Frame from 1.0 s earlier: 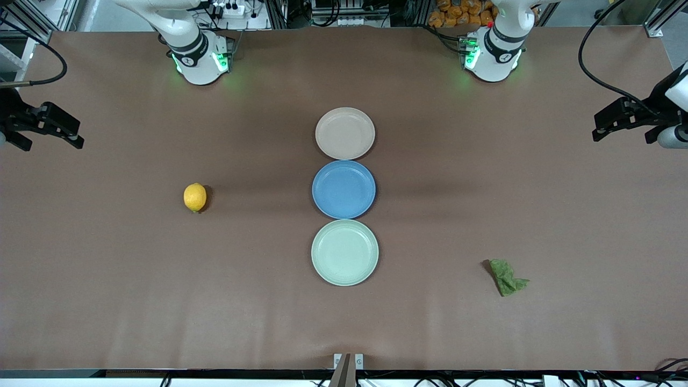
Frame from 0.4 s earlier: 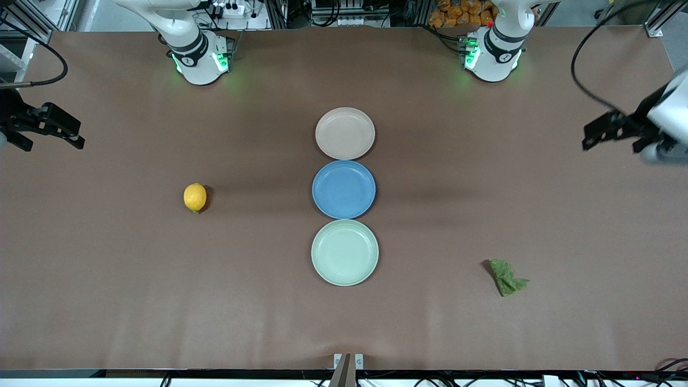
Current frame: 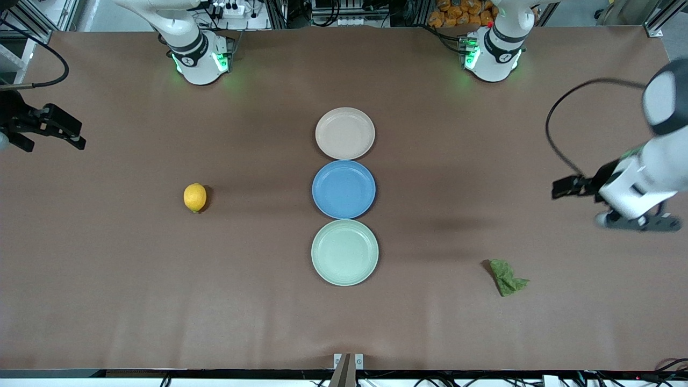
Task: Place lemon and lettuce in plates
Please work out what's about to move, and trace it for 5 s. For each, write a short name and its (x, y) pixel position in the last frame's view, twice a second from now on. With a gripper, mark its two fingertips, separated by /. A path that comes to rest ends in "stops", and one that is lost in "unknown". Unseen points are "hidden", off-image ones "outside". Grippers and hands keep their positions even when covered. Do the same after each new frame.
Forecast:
yellow lemon: (195, 197) (195, 197) (195, 197) (195, 197) (195, 197) (195, 197) (195, 197) (198, 195) (221, 184) (270, 164) (318, 143)
green lettuce leaf: (506, 277) (506, 277) (506, 277) (506, 277) (506, 277) (506, 277) (506, 278) (495, 279) (452, 273) (411, 262) (369, 252)
robot's left gripper: (556, 194)/(595, 197) (515, 233)/(550, 236) (502, 261)/(534, 264) (496, 270)/(527, 274) (491, 277)/(522, 281) (493, 280)/(517, 283) (505, 283)/(507, 283) (494, 279)/(495, 279) (435, 266)/(436, 266) (378, 258)/(379, 258) (352, 251)/(353, 251)
robot's right gripper: (35, 148)/(83, 146) (60, 158)/(104, 155) (111, 190)/(147, 187) (144, 191)/(175, 189) (162, 199)/(191, 198) (175, 198)/(202, 197) (183, 198)/(203, 197) (185, 196)/(202, 195) (208, 187)/(226, 186) (269, 163)/(287, 166) (320, 136)/(338, 140)

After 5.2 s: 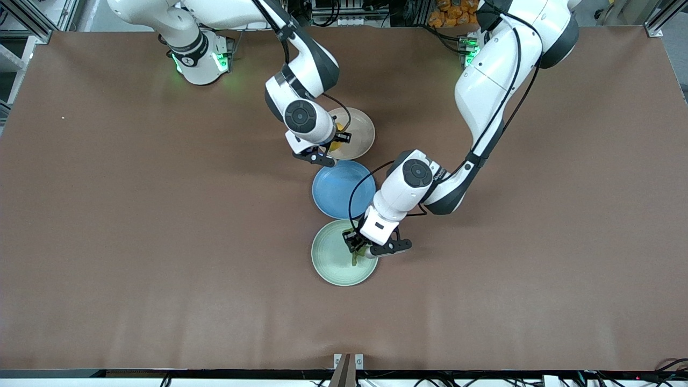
green lettuce leaf: (356, 248) (349, 253) (344, 257) stops
robot's left gripper: (350, 250)/(353, 249) (350, 258)/(374, 253) (401, 258)/(434, 251) (470, 227)/(508, 223) (513, 188)/(557, 186) (551, 163)/(598, 158) (572, 153)/(619, 148) (562, 146)/(609, 143) (563, 145)/(610, 147) (559, 147)/(606, 149) (570, 144)/(618, 145)
robot's right gripper: (325, 134)/(342, 138) (323, 134)/(346, 141) (319, 144)/(346, 151) (250, 174)/(281, 176) (168, 185)/(205, 186) (105, 163)/(147, 161) (74, 164)/(121, 161) (56, 158)/(104, 155) (51, 157)/(100, 155) (49, 157)/(98, 155) (41, 157)/(89, 155)

